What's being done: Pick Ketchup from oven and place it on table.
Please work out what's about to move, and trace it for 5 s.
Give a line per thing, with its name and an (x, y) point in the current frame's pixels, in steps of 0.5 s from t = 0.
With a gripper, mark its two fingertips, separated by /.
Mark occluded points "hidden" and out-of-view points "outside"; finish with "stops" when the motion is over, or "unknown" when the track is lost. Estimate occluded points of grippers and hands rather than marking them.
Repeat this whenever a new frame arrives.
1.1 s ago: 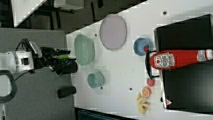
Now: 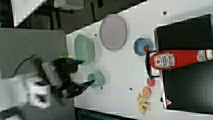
red ketchup bottle: (180, 58) (180, 58) (180, 58) (182, 60) (186, 63) (163, 58) (128, 50) (114, 52) (107, 57) (113, 62) (128, 65)
black robot gripper: (84, 62)/(95, 81) (115, 57)/(122, 77) (147, 51)/(150, 73) (162, 50)/(164, 72) (167, 50)/(168, 71) (144, 46)/(148, 67) (109, 41)/(116, 61) (98, 47)/(105, 63) (96, 57)/(101, 68) (103, 63)/(108, 72) (116, 65)/(122, 74)

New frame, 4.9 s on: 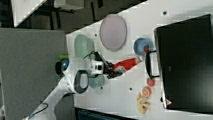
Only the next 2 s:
red ketchup bottle: (126, 65) (131, 65) (133, 67) (133, 68) (133, 70)
black robot gripper: (115, 65)/(121, 74) (119, 64)/(125, 74) (104, 61)/(108, 73) (81, 58)/(82, 72) (66, 55)/(65, 72)

